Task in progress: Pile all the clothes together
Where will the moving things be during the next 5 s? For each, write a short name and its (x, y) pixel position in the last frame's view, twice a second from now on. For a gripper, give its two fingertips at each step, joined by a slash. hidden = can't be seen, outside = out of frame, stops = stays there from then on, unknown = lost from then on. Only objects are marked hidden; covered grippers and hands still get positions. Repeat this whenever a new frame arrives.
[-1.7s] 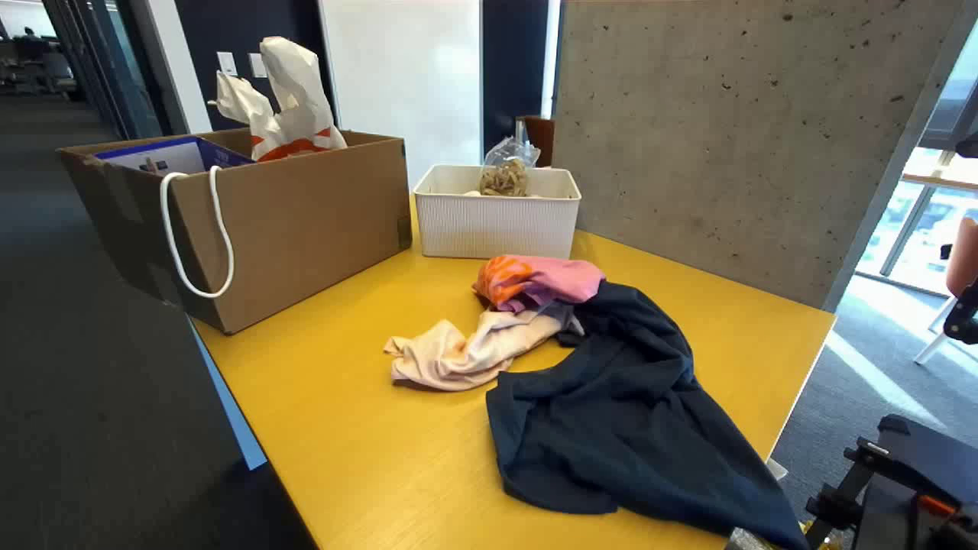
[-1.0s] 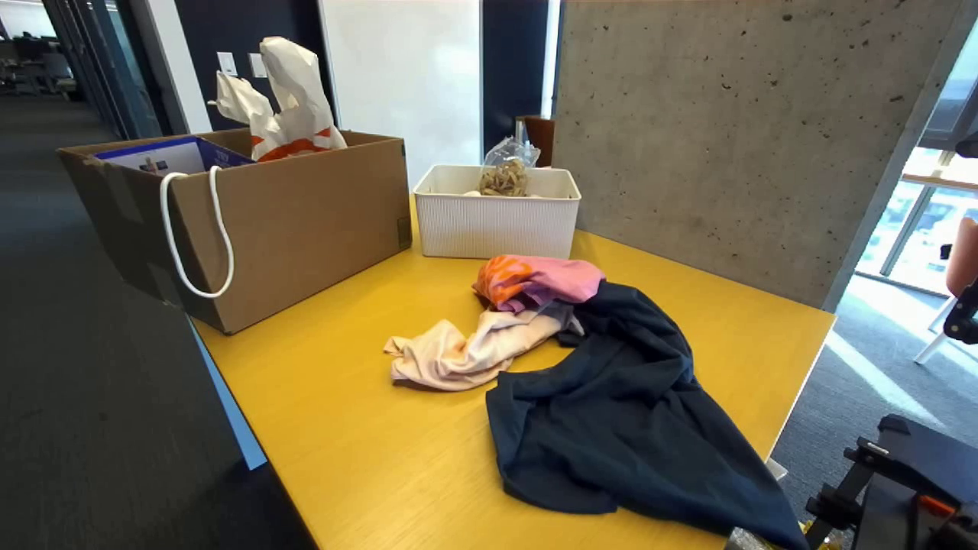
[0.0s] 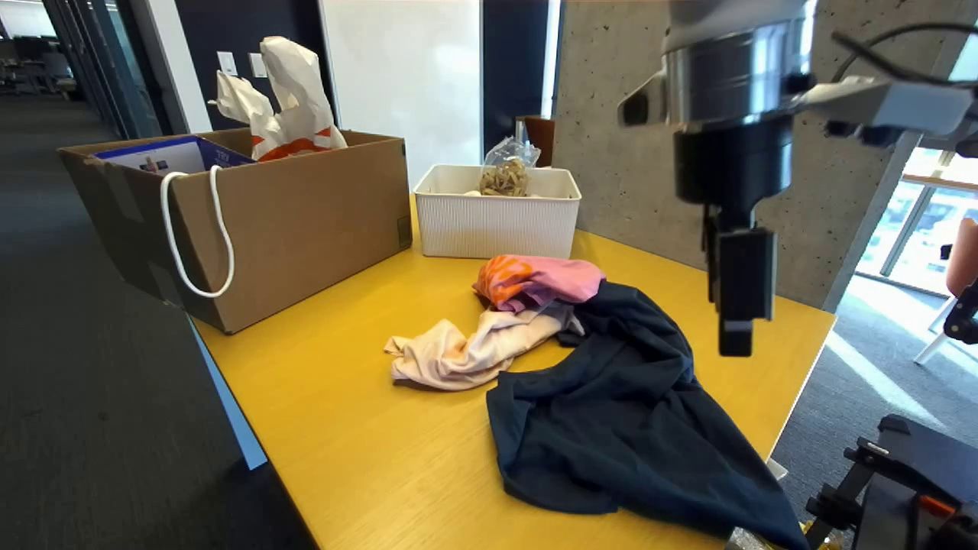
dark navy garment: (630, 420) (630, 422) (627, 422) (619, 418) (598, 412) (552, 377) (575, 270) (621, 266) (626, 307) (625, 320) (625, 321)
gripper: (723, 300)/(737, 349) (664, 356)/(663, 404) (638, 414)/(641, 468) (615, 416)/(614, 444) (587, 419)/(587, 422) (541, 324)/(540, 327) (588, 154)/(586, 155) (637, 178)/(635, 179) (618, 262)/(616, 263) (619, 314)/(617, 316) (628, 267)/(614, 282)

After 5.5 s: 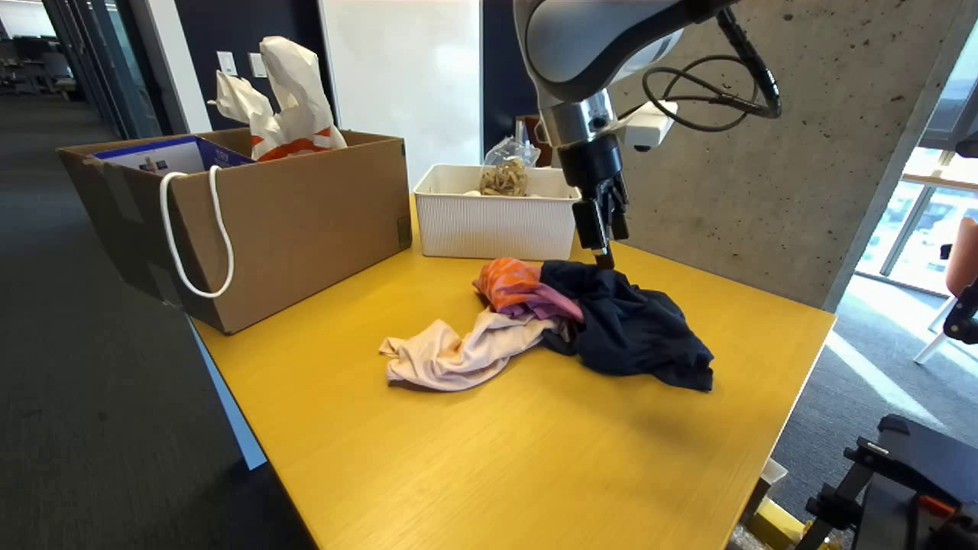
gripper: (623, 238)/(609, 267) (589, 280)/(595, 312) (577, 288)/(586, 322) (519, 284)/(541, 320) (507, 304)/(544, 333) (468, 321)/(519, 343) (459, 344)/(514, 356) (470, 360)/(518, 367) (482, 365)/(499, 368) (485, 363)/(488, 364) (450, 309)/(452, 310)

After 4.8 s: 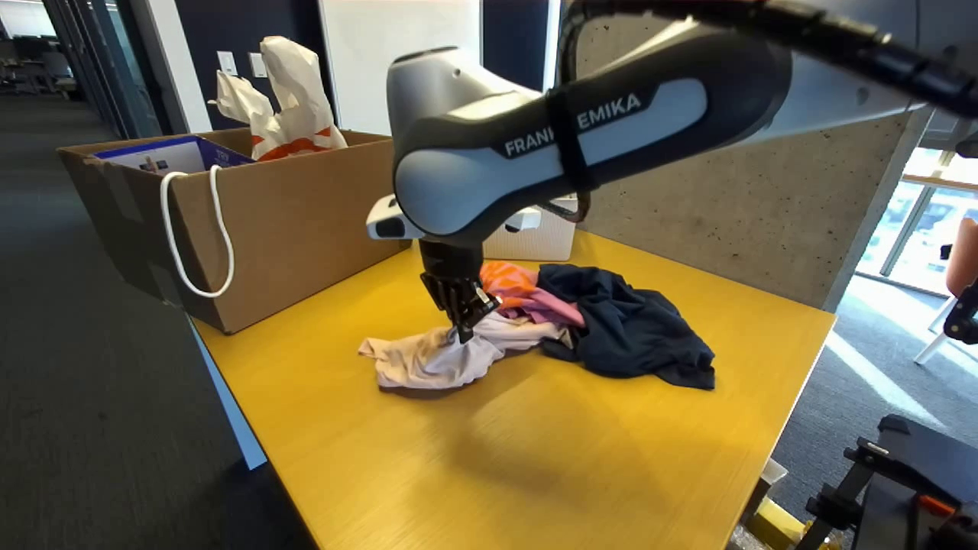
dark navy garment: (625, 322) (619, 327) (622, 327) (626, 326) (619, 324) (620, 325) (616, 329) (610, 334) stops
pale peach garment: (451, 350) (462, 318) (500, 308) (581, 297) (693, 277) (715, 287) (674, 311) (655, 320) (649, 326) stops
pink and orange garment: (526, 293) (521, 300) (518, 309) (535, 329) (564, 352) (567, 365) (566, 366) (560, 371) stops
gripper: (464, 336)/(466, 338) (446, 276)/(447, 278) (504, 241)/(504, 244) (600, 220)/(599, 223) (740, 175)/(738, 178) (712, 208)/(711, 210) (605, 260)/(605, 262) (576, 333)/(576, 336) (571, 333)/(572, 355) (593, 285)/(592, 332) (609, 299)/(612, 351)

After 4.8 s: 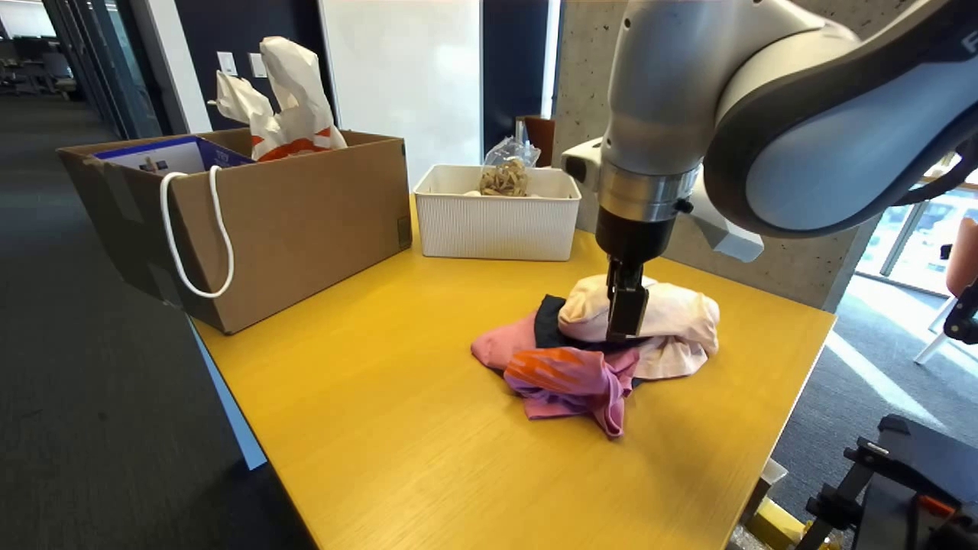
dark navy garment: (608, 336) (608, 336) (605, 339) (602, 342) (611, 351) (635, 360) (655, 364) stops
pale peach garment: (648, 324) (648, 324) (646, 327) (643, 330) (650, 330) (666, 322) (675, 315) (672, 317) (667, 319) stops
pink and orange garment: (558, 373) (558, 373) (553, 374) (547, 376) (564, 347) (634, 306) (681, 300) (672, 318) (667, 321) (666, 324) (663, 330)
gripper: (612, 286)/(614, 336) (595, 320)/(599, 372) (577, 358)/(581, 390) (563, 371)/(564, 377) (576, 313)/(576, 319) (675, 250)/(674, 255) (734, 252)/(732, 256) (695, 294)/(693, 299) (704, 273)/(694, 299) (712, 235)/(703, 272) (666, 279)/(670, 315)

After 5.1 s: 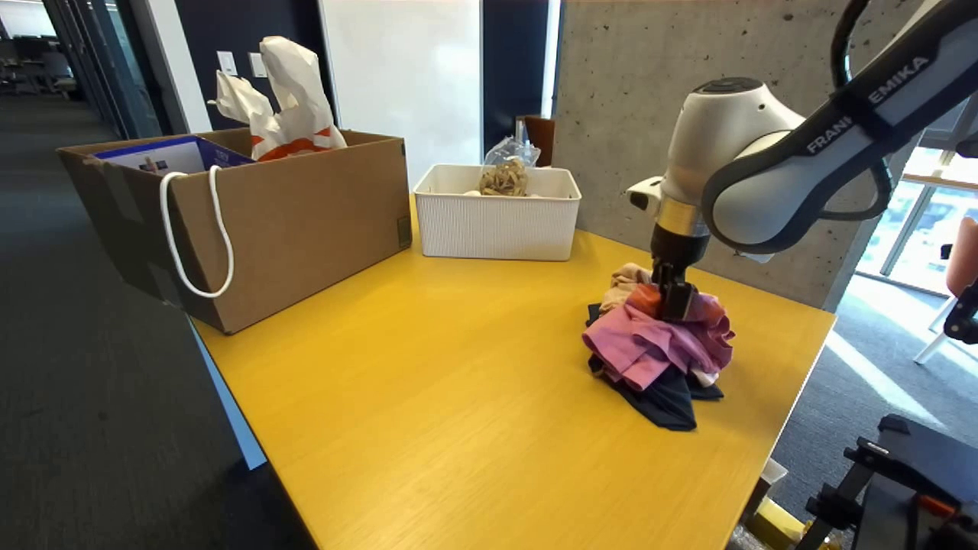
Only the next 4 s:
dark navy garment: (654, 365) (652, 364) (642, 362) (608, 369) (574, 373) (555, 390) (551, 409) (548, 420) (547, 427)
pale peach garment: (662, 322) (658, 324) (646, 322) (613, 325) (580, 318) (552, 327) (537, 349) (526, 362) (521, 364)
pink and orange garment: (659, 335) (655, 334) (643, 333) (607, 326) (579, 295) (547, 319) (533, 373) (530, 400) (529, 410)
gripper: (656, 288)/(663, 324) (638, 308)/(653, 342) (627, 317)/(636, 337) (599, 311)/(599, 312) (582, 246)/(582, 246) (547, 282)/(547, 282) (529, 334)/(529, 334) (529, 364)/(530, 366) (516, 335)/(526, 364)

